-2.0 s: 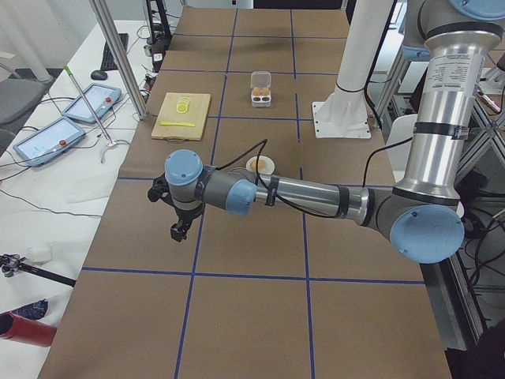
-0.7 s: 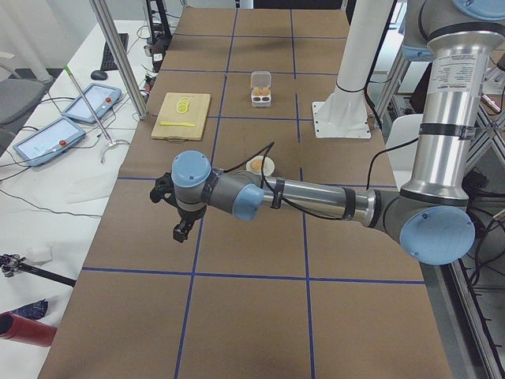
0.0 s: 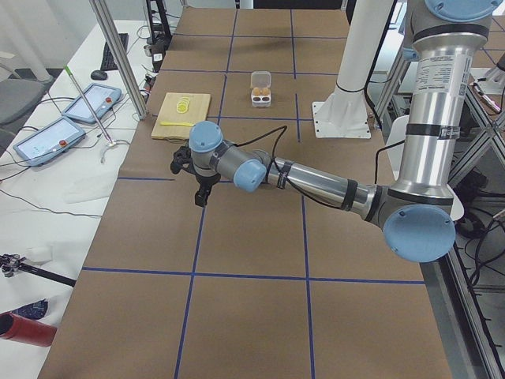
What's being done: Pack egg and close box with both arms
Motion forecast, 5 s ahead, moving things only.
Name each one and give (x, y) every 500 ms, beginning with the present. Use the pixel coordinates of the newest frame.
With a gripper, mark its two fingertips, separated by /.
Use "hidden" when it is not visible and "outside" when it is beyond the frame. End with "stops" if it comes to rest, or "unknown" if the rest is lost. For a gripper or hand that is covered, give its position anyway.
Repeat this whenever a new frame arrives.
brown egg: hidden hidden hidden (256, 165) (256, 165) (256, 165) (256, 165) (256, 165) (255, 162) (251, 148) (246, 134)
left gripper: (203, 206)/(198, 204) (225, 187)/(221, 185) (243, 176)/(238, 174) (256, 169)/(252, 167) (260, 171)/(256, 167) (258, 172)/(255, 167) (258, 172)/(255, 167) (258, 171)/(255, 165) (257, 168)/(254, 161) (253, 153)/(250, 147) (248, 139)/(246, 132)

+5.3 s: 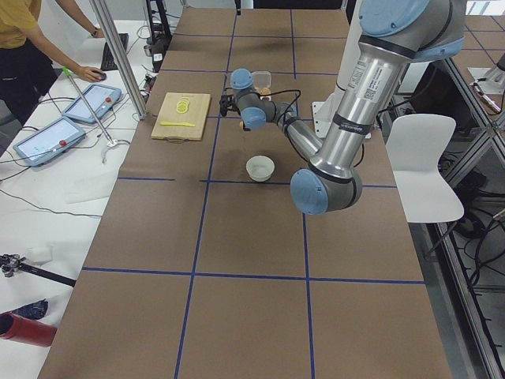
brown egg: (243, 126) (248, 112) (253, 99) (256, 93) (256, 94) (256, 96) hidden hidden hidden hidden hidden
left gripper: (245, 130)/(243, 124) (250, 117)/(248, 110) (255, 103)/(254, 97) (258, 97)/(257, 90) (258, 98)/(257, 91) (259, 99)/(257, 92) (251, 103)/(249, 98) (241, 110)/(239, 107) (227, 123)/(225, 121) (221, 132)/(218, 129) (215, 139)/(212, 137)
right gripper: (238, 15)/(240, 15) (238, 17)/(241, 17) (239, 18)/(241, 18) (239, 19)/(241, 19) (239, 19)/(241, 19) (239, 19)/(241, 19) (239, 30)/(241, 30) (241, 43)/(243, 43) (249, 63)/(251, 63) (254, 70)/(255, 70) (247, 62)/(249, 62)

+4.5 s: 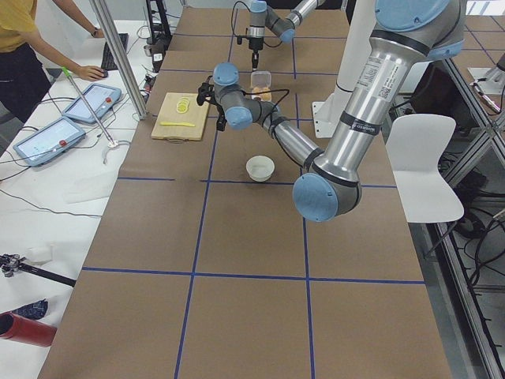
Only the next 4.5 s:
left gripper: (221, 131)/(219, 129) (216, 139)/(213, 136) (210, 148)/(206, 145) (190, 184)/(185, 181) (171, 220)/(164, 216) (161, 249)/(153, 245) (176, 258)/(169, 254) (188, 269)/(182, 266) (189, 269)/(182, 266) (187, 266)/(180, 262)
right gripper: (254, 70)/(256, 70) (247, 63)/(249, 63) (241, 55)/(243, 55) (238, 38)/(240, 38) (235, 21)/(238, 21) (234, 11)/(236, 11) (235, 17)/(237, 17) stops

